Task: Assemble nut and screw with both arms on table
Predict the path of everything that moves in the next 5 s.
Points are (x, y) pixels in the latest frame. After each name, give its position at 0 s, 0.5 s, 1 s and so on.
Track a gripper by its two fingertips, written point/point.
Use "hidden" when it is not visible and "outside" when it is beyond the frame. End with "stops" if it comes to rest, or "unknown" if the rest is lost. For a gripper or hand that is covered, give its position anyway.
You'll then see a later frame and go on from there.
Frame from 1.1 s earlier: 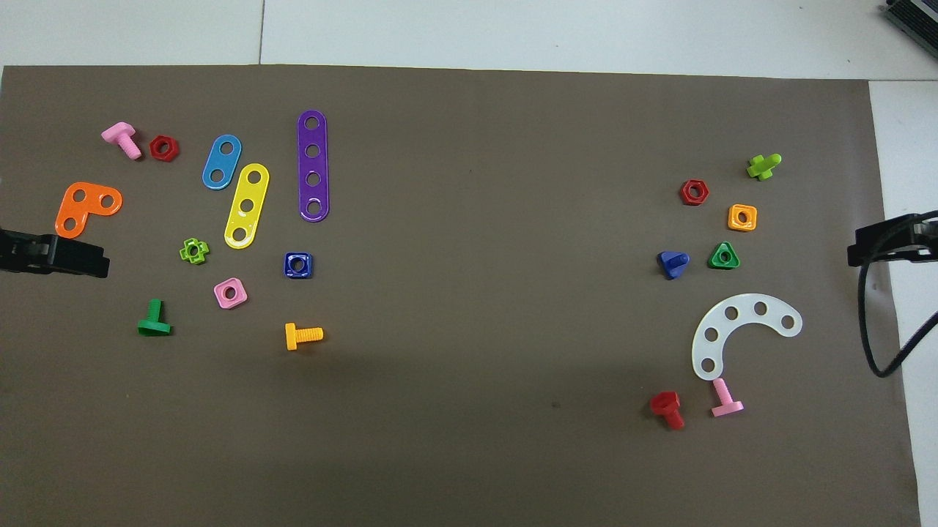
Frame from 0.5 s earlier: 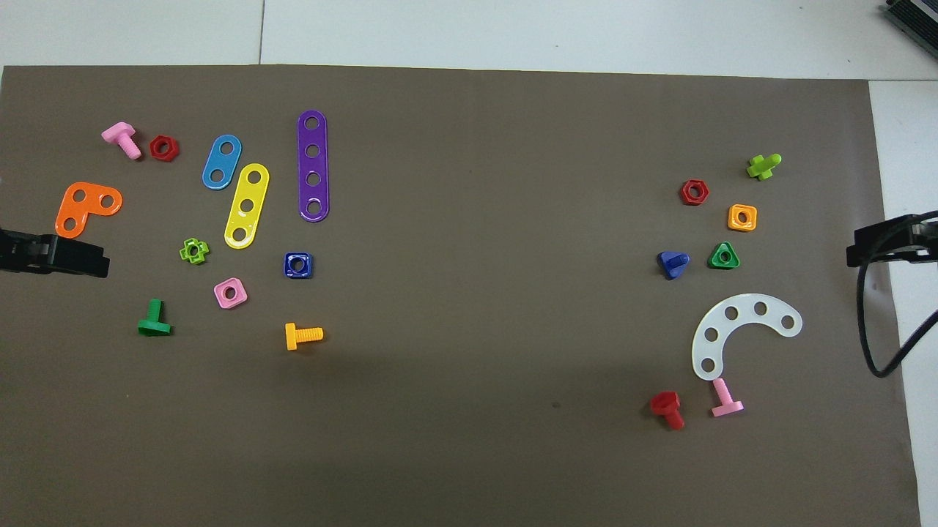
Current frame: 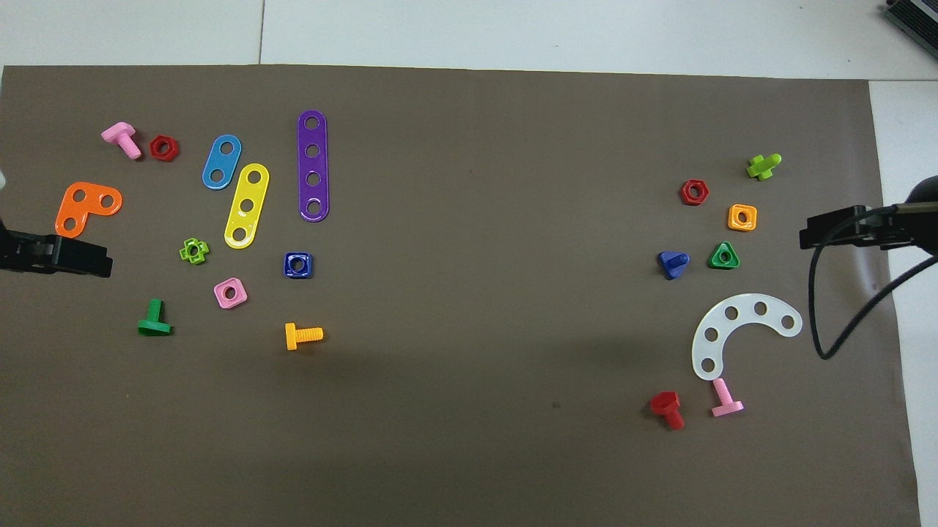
blue square nut: (298, 265) (298, 265) (298, 265) (298, 265) (298, 265) (298, 266) (295, 262) (290, 241) (311, 234) (339, 227) (362, 221)
blue triangle-head screw: (673, 263) (673, 263) (673, 263) (673, 263) (673, 263) (673, 253) (630, 227) (513, 218) hidden hidden hidden
robot's left gripper: (101, 266)/(19, 262) (160, 268)/(86, 265) (264, 242)/(206, 247) (299, 243)/(251, 249) (320, 258)/(279, 261) (310, 264)/(285, 265) (307, 264)/(282, 265) (302, 239)/(275, 242) (320, 230)/(293, 233) (356, 225)/(329, 230) (372, 215)/(345, 221)
robot's right gripper: (880, 239)/(805, 239) (750, 243)/(695, 256) (703, 254)/(664, 266) (694, 254)/(666, 263) (689, 256)/(667, 263) (683, 254)/(674, 257) (666, 206)/(654, 208) (511, 211)/(499, 210) (441, 231)/(430, 229) (448, 243)/(437, 241) (460, 239)/(432, 234)

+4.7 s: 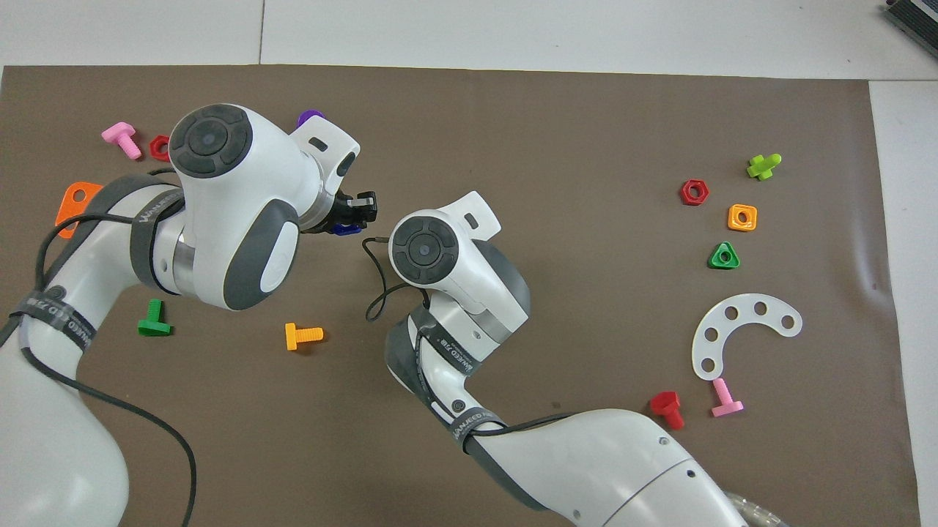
blue square nut: (346, 222) (372, 220) (423, 235) (440, 239) (441, 238) (442, 241) (443, 246) stops
robot's left gripper: (360, 218)/(333, 223) (383, 214)/(356, 220) (435, 235)/(409, 242) (452, 237)/(427, 245) (452, 233)/(427, 240) (453, 236)/(428, 243) (455, 245)/(431, 252) (461, 228)/(413, 241) (372, 198)/(315, 216) (209, 235)/(144, 235) (113, 239)/(41, 233)
robot's right gripper: (449, 244)/(438, 242) (496, 227)/(451, 219) (690, 217)/(622, 212) (870, 234)/(789, 223) outside/(868, 254) outside/(862, 259) outside/(853, 259) (930, 260)/(846, 255) stops

